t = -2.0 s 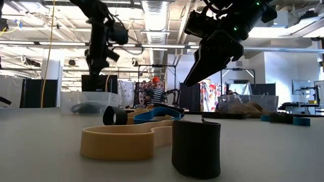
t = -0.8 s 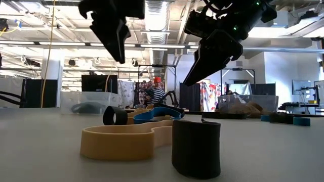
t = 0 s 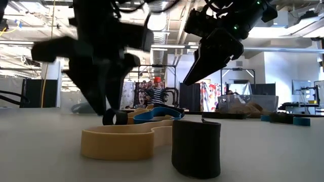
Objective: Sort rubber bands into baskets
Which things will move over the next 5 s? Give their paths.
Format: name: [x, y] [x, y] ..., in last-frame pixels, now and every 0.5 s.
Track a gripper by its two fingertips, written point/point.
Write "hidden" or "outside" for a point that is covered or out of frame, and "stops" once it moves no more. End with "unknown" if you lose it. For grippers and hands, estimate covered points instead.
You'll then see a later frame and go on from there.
small black rubber band: [115, 116] [117, 116] [112, 94] [107, 72] [103, 72] [100, 87] [97, 102] [95, 106] stops
robot's left gripper: [116, 110]/[105, 115] [115, 113]/[115, 114] [111, 61]/[111, 61] [104, 58]/[104, 58] [101, 70]/[101, 70] [95, 90]/[95, 90] [93, 91]/[94, 92] [98, 82]/[100, 82] [129, 72]/[128, 69] [159, 55]/[152, 52] [149, 120]/[133, 120]

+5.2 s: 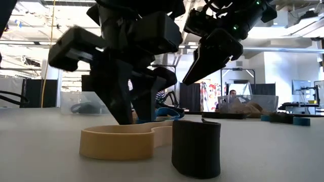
blue rubber band: [157, 116] [157, 116] [133, 75] hidden hidden hidden hidden hidden hidden hidden hidden
tan rubber band: [144, 117] [143, 117] [142, 117] [142, 117] [142, 117] [142, 117] [142, 117] [142, 117] [143, 117] [144, 116] [168, 97]
wide black rubber band: [196, 149] [192, 148] [189, 148] stops
robot's left gripper: [149, 131]/[132, 132] [149, 134]/[148, 134] [126, 67]/[126, 67] outside outside outside outside outside [92, 39]/[89, 47] [120, 64]/[121, 73] [129, 83]/[133, 90]
robot's right gripper: [185, 84]/[184, 83] [185, 84]/[183, 83] [185, 84]/[184, 84] [185, 84]/[184, 83] [185, 84]/[183, 83] [184, 84]/[183, 84] [182, 82]/[180, 81] [174, 98]/[173, 96] [165, 119]/[164, 114] [173, 125]/[171, 123] [184, 103]/[183, 103]

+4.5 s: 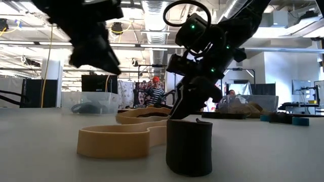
tan rubber band: [144, 116] [168, 97] [192, 78] [213, 73] [229, 90] [246, 107] stops
tan rubber band: [130, 139] [130, 139] [130, 139] [130, 139] [130, 139] [130, 139] [130, 139] [130, 139] [130, 139] [135, 136] [162, 119]
robot's left gripper: [120, 64]/[121, 73] [129, 83]/[133, 90] [130, 84]/[135, 88] [140, 68]/[143, 69] [140, 69]/[143, 70] [140, 70]/[143, 70] [140, 71]/[142, 72] [140, 72]/[142, 73] [138, 78]/[139, 79] [136, 83]/[137, 84] [135, 83]/[137, 84]
robot's right gripper: [173, 125]/[171, 123] [184, 103]/[183, 103] [199, 50]/[199, 50] [226, 64]/[226, 64] [245, 78]/[245, 78] [243, 92]/[246, 91] [226, 82]/[228, 83] [197, 76]/[195, 77] [168, 110]/[165, 107] [181, 109]/[169, 110] [173, 137]/[167, 134]

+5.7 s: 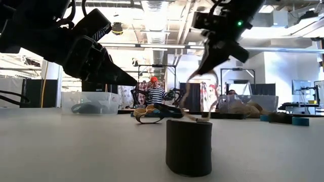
tan rubber band: [199, 96] [233, 79] [249, 90] [254, 98] [256, 103] stops
thin black rubber band: [150, 118] [150, 118] [150, 118] [150, 118] [150, 118] [150, 118] [150, 118] [150, 118] [158, 118] [143, 87] [112, 68]
wide black rubber band: [189, 148] [189, 148] [189, 148] [189, 148] [189, 148] [189, 148] [189, 148] [189, 148] [196, 147] [199, 146] [199, 146]
robot's left gripper: [135, 83]/[137, 84] [135, 83]/[137, 84] [135, 83]/[137, 84] [134, 86]/[135, 88] [133, 87]/[134, 89] [134, 88]/[136, 90] [137, 97]/[138, 96] [141, 104]/[143, 103] [153, 125]/[157, 128] [143, 90]/[143, 90] [107, 69]/[107, 69]
robot's right gripper: [199, 74]/[199, 74] [232, 60]/[233, 59] [254, 75]/[254, 75] [260, 94]/[260, 94] [254, 90]/[257, 86] [238, 68]/[242, 68] [221, 50]/[222, 53] [204, 44]/[205, 46] [200, 52]/[202, 53] [202, 51]/[202, 52] [204, 46]/[204, 47]

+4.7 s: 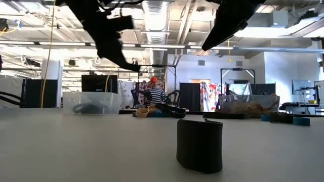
thin black rubber band: [131, 67] [107, 76] [95, 97] [91, 108] stops
wide black rubber band: [199, 146] [199, 146] [199, 146] [199, 146] [199, 146] [197, 147] [192, 145] [183, 121] [139, 66] [141, 71] [142, 75]
robot's left gripper: [128, 69]/[128, 69] [100, 78]/[100, 78] [88, 98]/[89, 99] [91, 84]/[94, 85] [96, 77]/[99, 77] [104, 70]/[105, 69] [104, 64]/[105, 61] [104, 60]/[104, 57] [132, 75]/[131, 74] [140, 73]/[139, 72] [143, 82]/[144, 82]
robot's right gripper: [203, 49]/[203, 50] [206, 49]/[205, 50] [211, 71]/[209, 69] [234, 79]/[215, 80] [254, 135]/[215, 133] [233, 119]/[197, 118] [225, 159]/[194, 150] [189, 111]/[187, 110] [149, 72]/[149, 72] [150, 78]/[150, 78] [149, 77]/[149, 77]

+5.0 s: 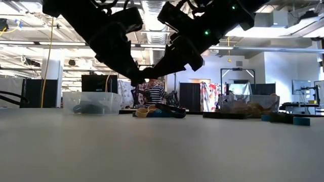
wide black rubber band: [142, 75] [143, 78] [129, 74] [111, 78] [97, 93] [91, 101] [90, 104] stops
blue rubber band: [286, 120] [286, 120] [286, 120] [286, 120] [286, 120] [286, 120] [286, 120] [286, 120] [286, 120] [286, 120] [282, 114]
black rubber band: [281, 118] [281, 118] [281, 118] [281, 118] [281, 118] [281, 118] [281, 118] [281, 118] [281, 118] [281, 118] [274, 117]
robot's left gripper: [143, 82]/[144, 82] [146, 78]/[146, 78] [132, 74]/[132, 74] [101, 80]/[102, 80] [88, 95]/[89, 96] [89, 86]/[94, 87] [119, 66]/[122, 62] [157, 56]/[157, 50] [185, 85]/[186, 81] [187, 85]/[187, 81] [184, 89]/[183, 85]
robot's right gripper: [149, 77]/[149, 77] [152, 82]/[152, 81] [165, 99]/[167, 94] [171, 103]/[172, 98] [173, 104]/[174, 99] [179, 103]/[180, 98] [239, 84]/[237, 79] [297, 88]/[300, 83] [301, 114]/[307, 111] [296, 120]/[301, 117] [295, 123]/[295, 123]

